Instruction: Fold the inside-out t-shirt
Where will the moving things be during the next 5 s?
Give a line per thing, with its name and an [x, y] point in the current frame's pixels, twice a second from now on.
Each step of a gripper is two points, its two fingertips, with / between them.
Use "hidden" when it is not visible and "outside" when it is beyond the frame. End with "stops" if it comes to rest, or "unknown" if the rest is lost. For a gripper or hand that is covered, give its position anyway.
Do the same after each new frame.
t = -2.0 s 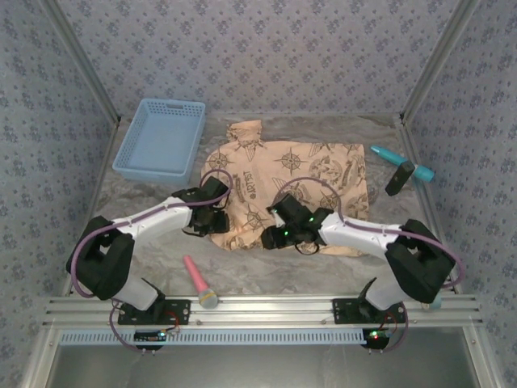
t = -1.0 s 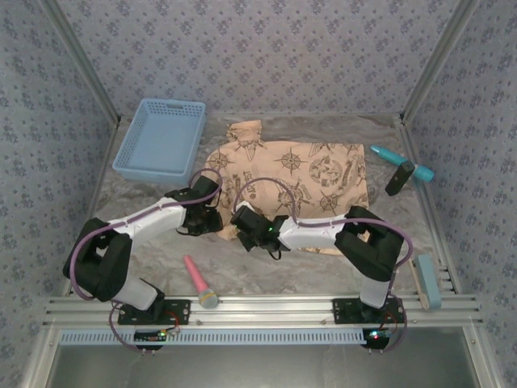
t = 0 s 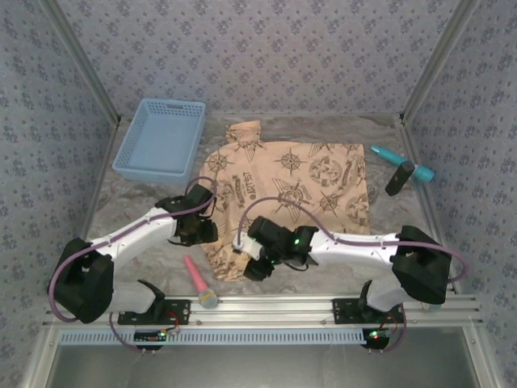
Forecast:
robot's left gripper: [200, 240]/[212, 238] [203, 235]/[211, 233] [203, 222]/[215, 220] [230, 224]/[247, 239] [238, 262]/[242, 281] [227, 256]/[231, 275] [225, 267]/[225, 267] [229, 266]/[229, 267] [223, 263]/[223, 263] [233, 200]/[232, 202] [232, 169]/[241, 180]
robot's right gripper: [246, 271]/[251, 258] [220, 281]/[221, 271] [231, 273]/[233, 256] [315, 216]/[333, 223] [349, 245]/[361, 262] [354, 244]/[363, 258] [362, 256]/[363, 258] [373, 254]/[373, 254] [382, 242]/[382, 243] [372, 210]/[373, 212] [353, 196]/[365, 206]

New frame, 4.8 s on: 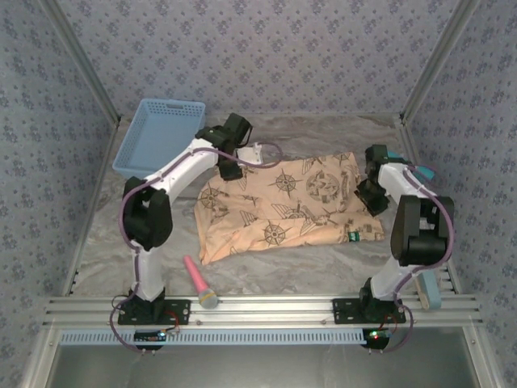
robot's left gripper: [232, 159]/[235, 174] [226, 226]/[233, 228] [214, 242]/[219, 245] [194, 234]/[197, 240] [201, 211]/[212, 217] [208, 236]/[218, 239] [201, 226]/[211, 231] [200, 147]/[229, 152] [219, 149]/[237, 150] [215, 155]/[232, 155] [228, 159]/[234, 159]
robot's right gripper: [363, 201]/[371, 211] [338, 223]/[349, 229] [341, 237]/[351, 242] [343, 241]/[353, 245] [338, 226]/[351, 230] [346, 233]/[355, 236] [346, 245]/[357, 251] [351, 184]/[366, 190] [356, 160]/[369, 165] stops

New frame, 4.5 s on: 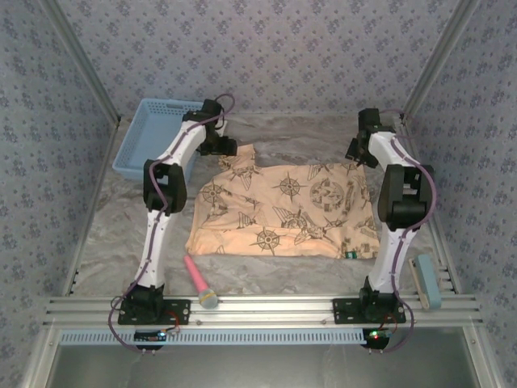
robot's left gripper: [215, 155]/[232, 155] [228, 159]/[235, 159] [228, 154]/[229, 154] [226, 130]/[226, 130] [226, 130]/[227, 130] [231, 125]/[231, 126] [230, 183]/[230, 183] [222, 215]/[228, 230] [208, 207]/[223, 206] [204, 198]/[214, 194] [208, 193]/[208, 193]
robot's right gripper: [354, 157]/[367, 162] [355, 161]/[366, 166] [358, 162]/[359, 162] [358, 153]/[358, 153] [357, 155]/[358, 155] [358, 155]/[359, 155] [365, 187]/[366, 187] [360, 191]/[370, 196] [262, 210]/[272, 203] [231, 218]/[237, 206] [236, 218]/[236, 217]

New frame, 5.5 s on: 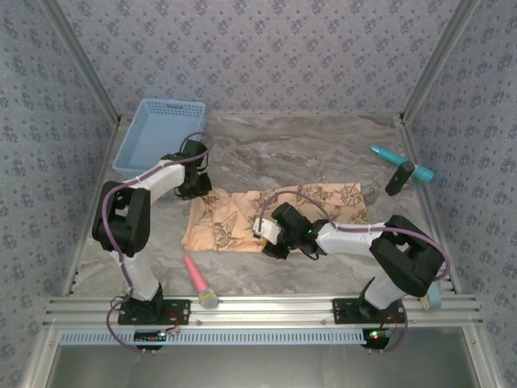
robot's left gripper: [200, 194]/[202, 193] [197, 191]/[203, 189] [201, 193]/[210, 190] [205, 193]/[206, 193] [197, 185]/[205, 182] [212, 185]/[216, 184] [210, 198]/[214, 197] [207, 185]/[214, 184] [217, 202]/[224, 201] [209, 205]/[216, 203] [220, 204]/[227, 203]
robot's right gripper: [263, 248]/[265, 243] [219, 236]/[223, 220] [216, 231]/[219, 226] [219, 221]/[219, 221] [203, 236]/[206, 228] [251, 200]/[264, 189] [352, 190]/[365, 199] [329, 182]/[345, 185] [322, 192]/[327, 192] [324, 215]/[336, 215] [313, 203]/[324, 194]

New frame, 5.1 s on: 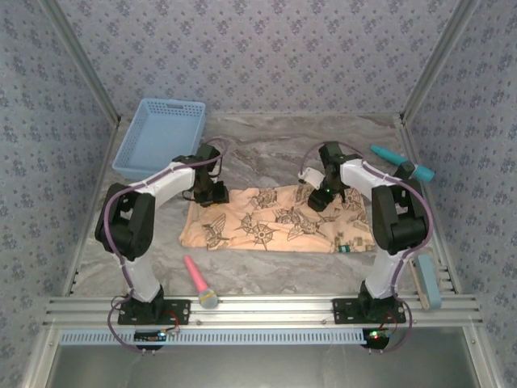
robot's left gripper: [217, 205]/[225, 203] [213, 205]/[221, 204] [213, 204]/[221, 202] [212, 204]/[219, 202] [212, 205]/[220, 202] [220, 214]/[228, 213] [218, 217]/[226, 215] [218, 218]/[226, 216] [217, 218]/[225, 216] [217, 218]/[225, 215] [216, 218]/[221, 217]
robot's right gripper: [313, 206]/[321, 195] [319, 209]/[319, 200] [321, 203]/[321, 197] [318, 204]/[318, 204] [336, 193]/[346, 183] [349, 210]/[361, 215] [347, 216]/[354, 229] [349, 213]/[350, 226] [356, 207]/[356, 207] [370, 177]/[370, 178] [367, 190]/[368, 190]

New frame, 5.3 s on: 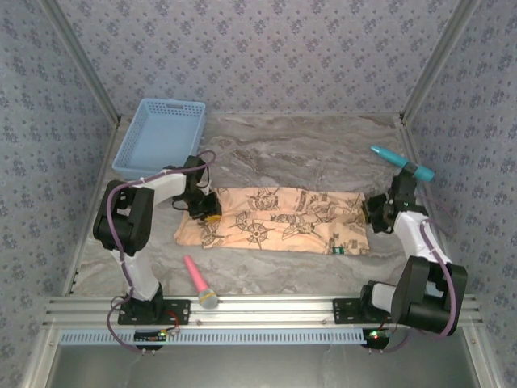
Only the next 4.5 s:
peach patterned t-shirt: [273, 220] [270, 221] [268, 222] [268, 223] [265, 219] [263, 210] [262, 205] [261, 203] [263, 202] [278, 199]
pink toy microphone: [201, 283] [201, 283] [201, 283] [201, 283] [201, 283] [221, 284] [238, 286] [246, 286] [253, 287] [253, 287]
robot's left gripper: [215, 219]/[219, 218] [212, 224]/[218, 222] [216, 225]/[222, 223] [216, 224]/[224, 222] [214, 217]/[223, 217] [229, 244]/[238, 244] [257, 234]/[266, 234] [236, 213]/[245, 213] [230, 215]/[238, 216] [259, 220]/[267, 221]
robot's right gripper: [363, 211]/[363, 213] [355, 198]/[361, 205] [317, 205]/[318, 206] [325, 202]/[333, 207] [333, 223]/[344, 233] [318, 174]/[325, 179] [310, 149]/[320, 155] [304, 177]/[318, 182] [290, 165]/[302, 169] [294, 145]/[305, 150]

